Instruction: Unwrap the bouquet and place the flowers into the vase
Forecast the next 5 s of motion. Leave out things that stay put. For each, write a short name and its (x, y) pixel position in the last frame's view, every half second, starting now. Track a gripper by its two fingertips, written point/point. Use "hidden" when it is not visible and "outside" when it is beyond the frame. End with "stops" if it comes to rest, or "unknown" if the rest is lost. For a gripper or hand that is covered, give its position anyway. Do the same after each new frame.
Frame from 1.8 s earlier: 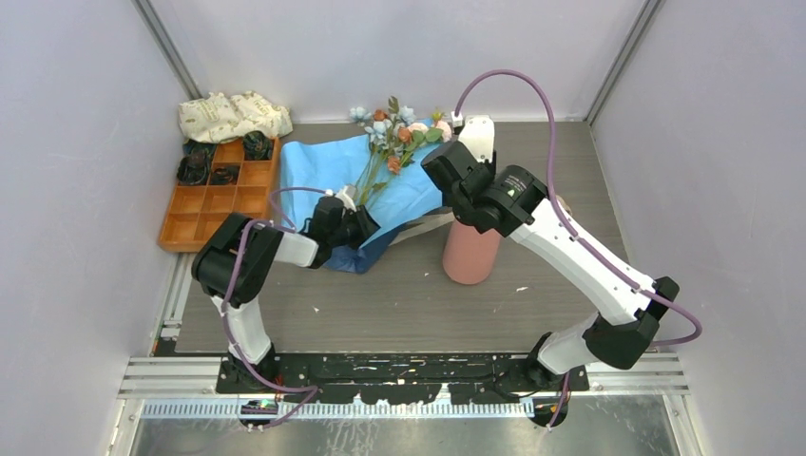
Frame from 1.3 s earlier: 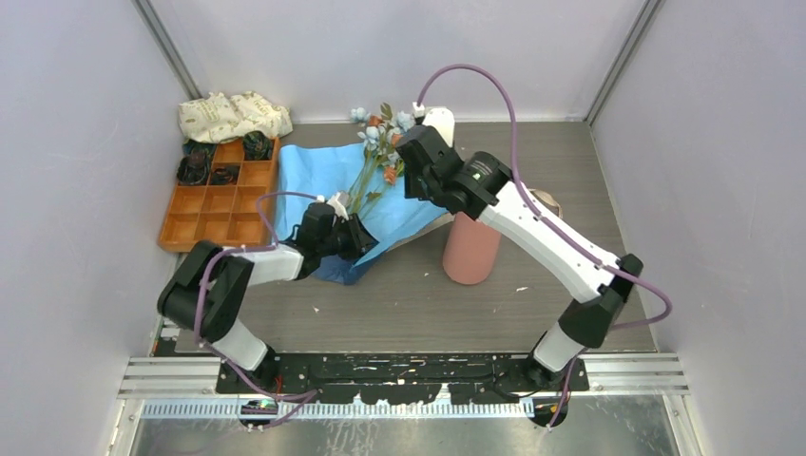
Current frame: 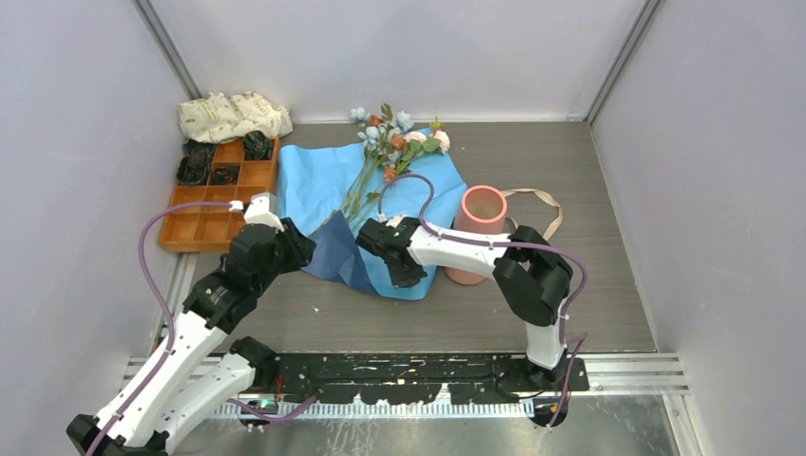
blue wrapping paper: (369, 212) (369, 212) (368, 212) (358, 228) stops
short orange rose: (360, 202) (360, 202) (360, 202) (357, 205) (356, 205) (356, 205) (356, 205) (362, 209) (368, 213) (374, 216) (368, 231)
long-stemmed orange rose: (359, 173) (359, 173) (359, 173) (359, 173) (359, 173) (359, 173) (359, 173) (357, 177) (356, 181) (354, 185) (342, 205)
leafy orange rose: (374, 178) (374, 178) (374, 178) (374, 178) (374, 178) (374, 178) (374, 178) (373, 179) (372, 180) (372, 181) (364, 193)
pale blue flower stem: (370, 164) (370, 164) (370, 164) (368, 166) (368, 166) (368, 166) (368, 166) (368, 168) (368, 170) (368, 172) (360, 188)
robot's left gripper: (303, 244)/(313, 241) (266, 227)/(278, 223) (248, 233)/(263, 228) (240, 232)/(257, 226) (242, 234)/(259, 228) (268, 218)/(298, 210) (329, 178)/(355, 173) (346, 176)/(366, 173) (359, 188)/(374, 185) (369, 191)/(372, 190) (362, 203)/(366, 202)
robot's right gripper: (411, 284)/(411, 284) (374, 237)/(375, 237) (360, 262)/(360, 262) (331, 310)/(331, 310) (341, 317)/(341, 317) (350, 257)/(362, 251) (416, 209)/(446, 203) (430, 213)/(459, 208) (425, 214)/(452, 210) (425, 215)/(451, 212) (410, 225)/(435, 221)

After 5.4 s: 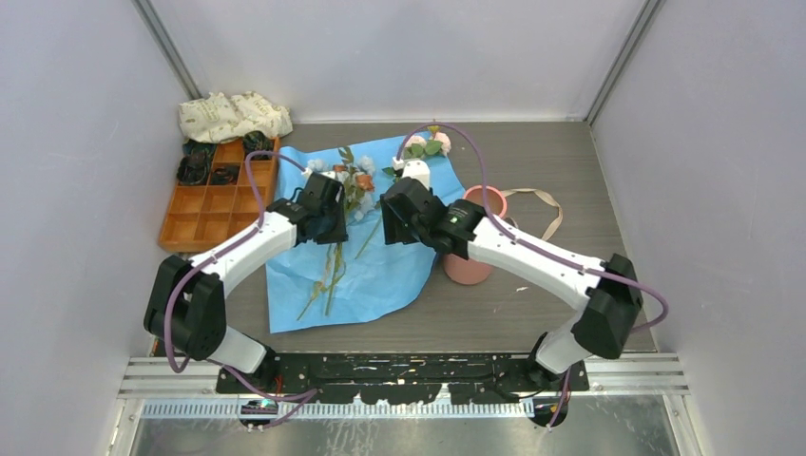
pink peony stem: (404, 181) (404, 181) (404, 181) (404, 181) (404, 181) (404, 181) (404, 181) (404, 181) (408, 184) (405, 187) (394, 214)
short orange rose: (356, 254) hidden hidden hidden hidden hidden hidden hidden hidden (395, 227) (375, 251)
robot's left gripper: (338, 238)/(346, 237) (328, 229)/(349, 225) (319, 230)/(339, 227) (318, 232)/(338, 229) (317, 234)/(336, 232) (316, 239)/(335, 236) (317, 240)/(335, 237) (316, 242)/(334, 240) stops
robot's right gripper: (389, 230)/(413, 226) (386, 211)/(396, 212) (393, 204)/(402, 206) (396, 199)/(405, 201) (396, 202)/(408, 206) (394, 207)/(406, 211) (388, 194)/(399, 199) (386, 201)/(396, 205) (398, 204)/(398, 204) (407, 195)/(408, 195) (379, 233)/(390, 233)

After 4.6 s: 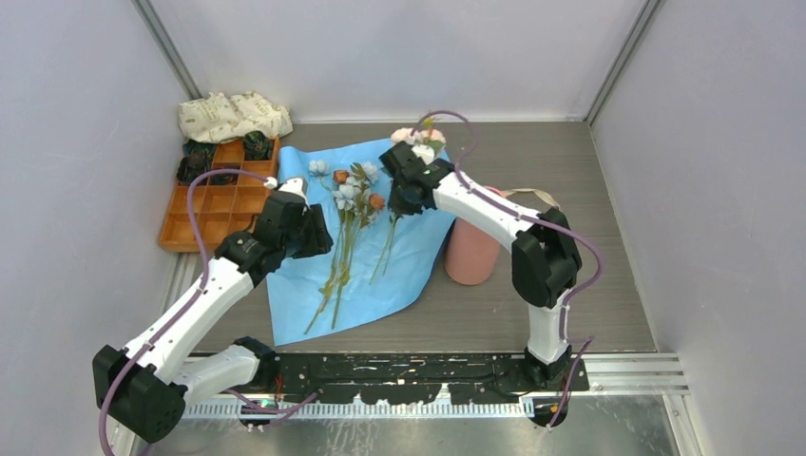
pink peony stem: (404, 188) (391, 224) (388, 224) stops
short orange rose: (395, 227) (367, 260) (366, 261) (366, 261) (369, 258) (373, 243) (418, 195) (497, 145) hidden hidden hidden
robot's right gripper: (396, 210)/(396, 211) (383, 228)/(395, 229) (375, 231)/(389, 231) (362, 259)/(377, 260) (367, 257)/(374, 258) (369, 249)/(369, 249) (396, 182)/(396, 182) (510, 142)/(510, 142) (499, 169)/(499, 169) (488, 177)/(512, 181) (454, 167)/(477, 169)

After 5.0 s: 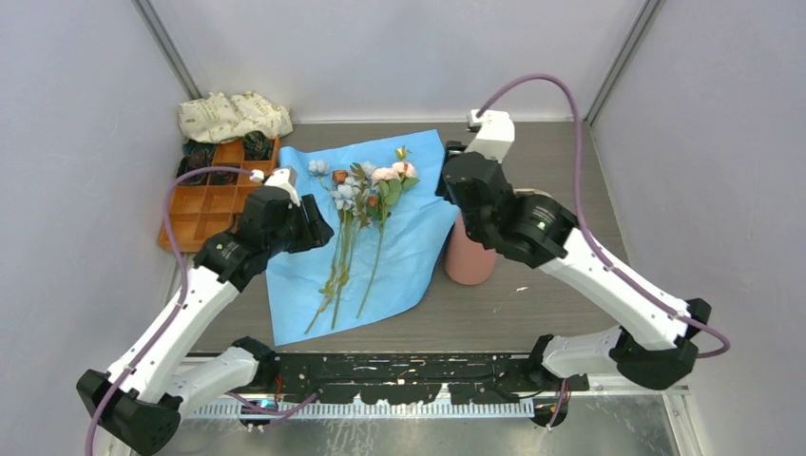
pink peony stem: (383, 222) (383, 222) (383, 222) (383, 221) (383, 220) (390, 210) (422, 140) (476, 101) (516, 83) (511, 87) (507, 92)
robot's left gripper: (312, 234)/(331, 230) (288, 229)/(309, 224) (291, 233)/(312, 228) (292, 237)/(313, 232) (293, 239)/(314, 234) (294, 239)/(315, 235) (299, 238)/(319, 234) (308, 236)/(327, 232) stops
robot's right gripper: (446, 166)/(468, 168) (370, 208)/(385, 206) (378, 223)/(390, 222) (385, 223)/(395, 223) (382, 223)/(383, 223) (385, 217)/(385, 217) (402, 157)/(403, 157) (525, 102)/(526, 102) (517, 94)/(518, 94) (518, 89)/(519, 89) (511, 89)/(512, 89)

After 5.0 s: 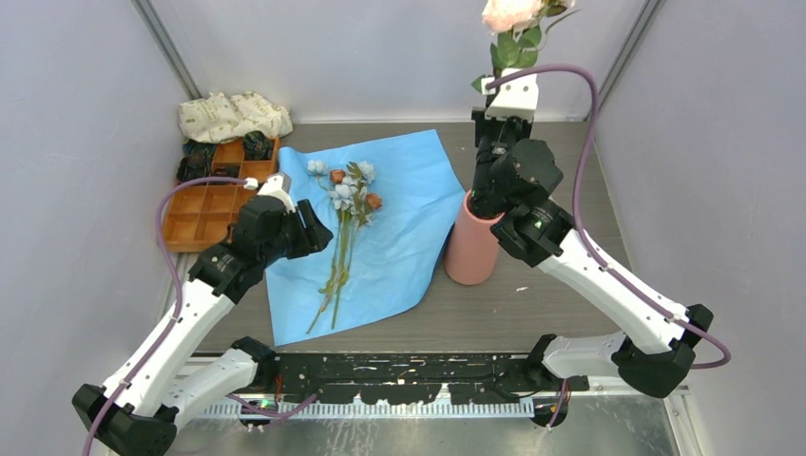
pink peony stem: (506, 92) (496, 127) (508, 176) stops
long-stemmed orange rose: (334, 247) (334, 247) (334, 247) (334, 247) (334, 247) (334, 247) (339, 244) (353, 244) stops
leafy orange rose: (355, 239) (355, 239) (355, 239) (355, 239) (355, 239) (355, 238) (358, 230) (383, 244) stops
pale blue flower stem: (343, 233) (343, 233) (343, 233) (343, 233) (343, 233) (343, 232) (346, 227) (364, 234) stops
robot's left gripper: (312, 237)/(330, 232) (314, 238)/(333, 234) (318, 242)/(336, 237) (336, 246)/(352, 241) (343, 245)/(356, 242) (344, 244)/(353, 242) (349, 235)/(349, 234) (364, 232)/(371, 230) (344, 242)/(356, 239) (343, 262)/(351, 261) (347, 258)/(355, 256)
robot's right gripper: (508, 95)/(509, 95) (489, 151)/(491, 151) (484, 174)/(510, 175) (489, 184)/(514, 180) (495, 189)/(513, 185) (489, 195)/(506, 191) (476, 195)/(494, 192) (419, 194)/(440, 188) (384, 226)/(404, 218) stops

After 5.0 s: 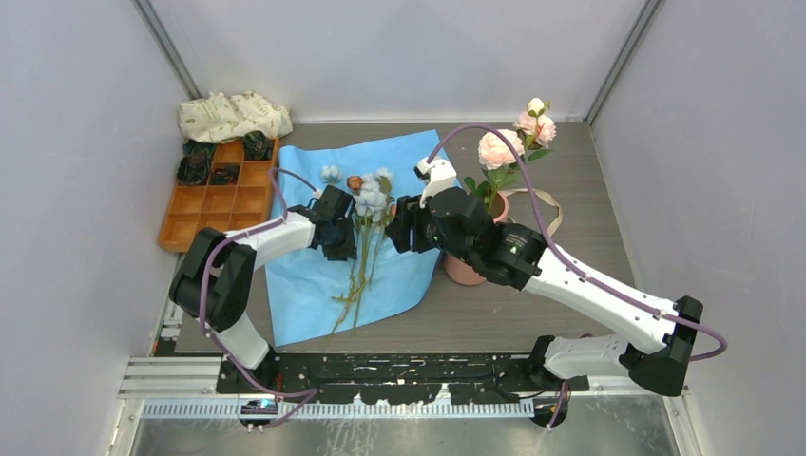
long-stemmed orange rose: (350, 249) (351, 249) (339, 236) (328, 216) (334, 232) (340, 234) (343, 234) (345, 236) (345, 236) (339, 229) (292, 227)
robot's left gripper: (347, 258)/(355, 256) (354, 253)/(356, 252) (341, 226)/(342, 226) (326, 204)/(327, 204) (334, 224)/(334, 224) (340, 227)/(341, 227) (344, 226)/(345, 226) (352, 230)/(353, 230) (357, 236)/(358, 236) (296, 209)/(314, 203) (249, 210)/(269, 202)
robot's right gripper: (387, 229)/(407, 223) (384, 218)/(403, 210) (380, 222)/(400, 215) (361, 252)/(385, 243) (350, 283)/(375, 276) (340, 294)/(366, 290) (342, 283)/(367, 284) (343, 279)/(363, 280) (352, 282)/(352, 282) (345, 279)/(345, 279) (306, 285)/(310, 284)

